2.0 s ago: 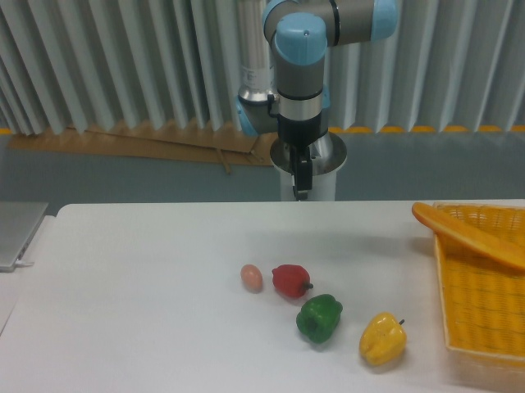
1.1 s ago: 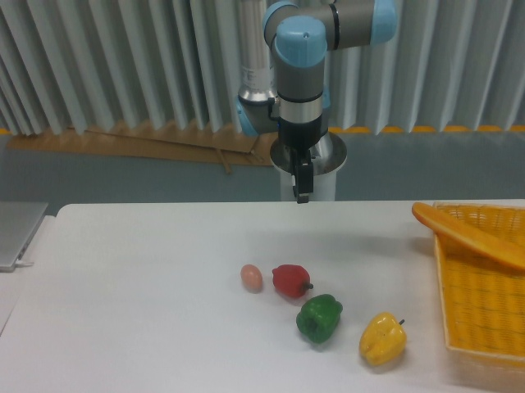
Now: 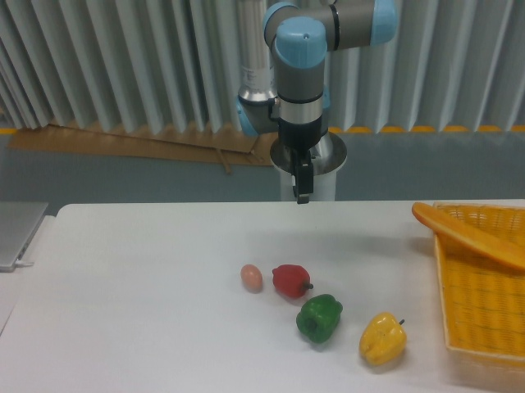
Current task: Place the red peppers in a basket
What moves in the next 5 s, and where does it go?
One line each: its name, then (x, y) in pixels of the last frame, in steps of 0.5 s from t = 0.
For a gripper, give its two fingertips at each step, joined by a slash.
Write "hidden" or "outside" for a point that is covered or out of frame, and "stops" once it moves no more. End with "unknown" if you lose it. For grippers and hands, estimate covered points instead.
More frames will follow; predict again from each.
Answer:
gripper: (303, 203)/(296, 174) (307, 207)/(297, 178) (316, 239)/(307, 210) (279, 264)/(290, 231) (289, 275)/(303, 242) (300, 276)/(315, 243) (298, 289)/(313, 255) (292, 297)/(306, 264) (295, 296)/(306, 270) (299, 289)/(302, 278) (300, 286)/(303, 275)

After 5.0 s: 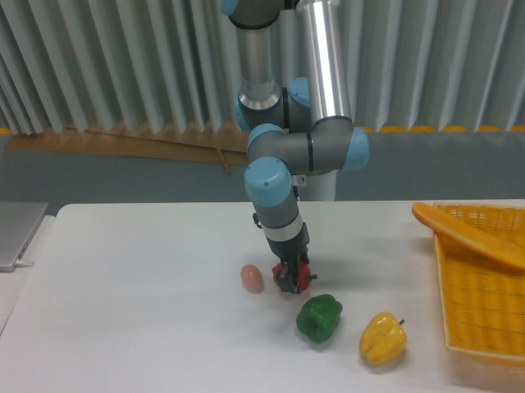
red pepper: (292, 277) (307, 265) (318, 246) (325, 228) (352, 218) (384, 209) (416, 205) (451, 213) (466, 229) (472, 248) (470, 259)
gripper: (300, 286)/(303, 275) (318, 275)/(319, 265) (329, 256)/(330, 245) (329, 233)/(329, 222) (362, 227)/(362, 216) (395, 217)/(395, 206) (428, 210)/(427, 199) (464, 221)/(460, 211) (495, 236)/(490, 227) (501, 258)/(496, 247) (480, 266)/(478, 258)

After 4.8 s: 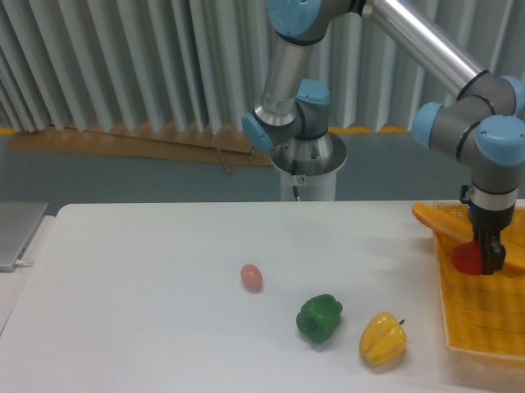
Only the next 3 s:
red pepper: (471, 258) (469, 260) (482, 273) (496, 271) stops
gripper: (482, 264)/(479, 257) (481, 267)/(478, 257) (486, 276)/(476, 242) (489, 273)/(477, 239) (433, 266)/(421, 234) (364, 249)/(356, 217) (323, 214)/(317, 183)

